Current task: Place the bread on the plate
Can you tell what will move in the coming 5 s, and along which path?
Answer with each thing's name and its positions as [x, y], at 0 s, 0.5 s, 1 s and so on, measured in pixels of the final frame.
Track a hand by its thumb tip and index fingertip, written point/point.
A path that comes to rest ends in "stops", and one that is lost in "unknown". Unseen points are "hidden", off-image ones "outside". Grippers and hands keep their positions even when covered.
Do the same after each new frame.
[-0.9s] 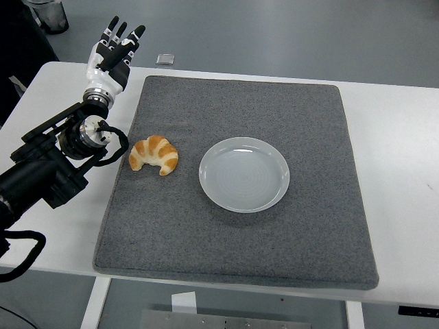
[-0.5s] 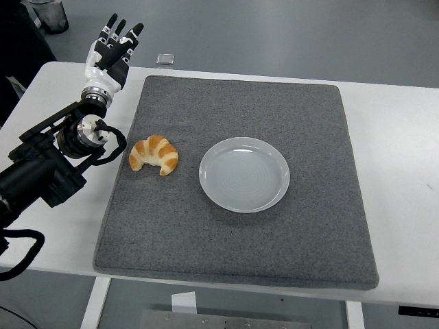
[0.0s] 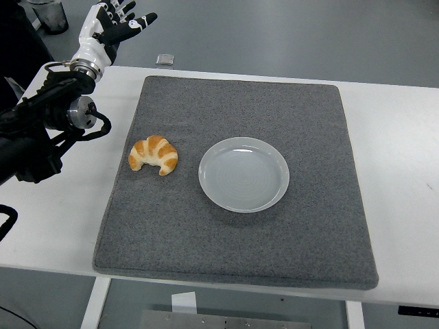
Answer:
croissant: [154, 154] [154, 154] [154, 154] [154, 154] [154, 154] [154, 154] [154, 154] [154, 154] [154, 150] [159, 101] [179, 64]
black and white robot hand: [155, 15]/[123, 0] [158, 75]/[156, 35] [153, 130]/[176, 78] [143, 157]/[175, 112] [146, 167]/[178, 125] [150, 173]/[182, 133] [154, 172]/[184, 137] [158, 168]/[178, 148] [159, 163]/[176, 147] [164, 114]/[184, 98] [185, 79]/[207, 60]

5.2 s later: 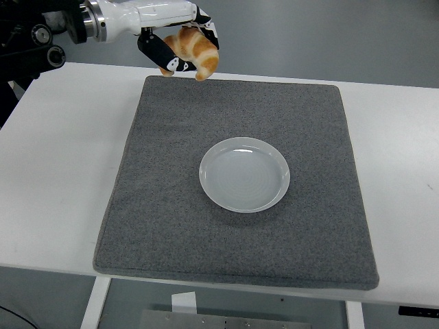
croissant: [190, 52] [247, 74] [260, 124] [254, 156] [244, 166] [243, 168] [245, 169] [248, 165] stops
black and white robot hand: [195, 67]/[218, 48] [251, 90]/[278, 73] [263, 137]/[288, 124] [256, 167]/[279, 156] [246, 176]/[268, 167] [244, 178]/[266, 168] [246, 181]/[273, 166] [252, 178]/[293, 145] [267, 142]/[303, 91] [261, 74]/[265, 20] [191, 12]/[164, 0]

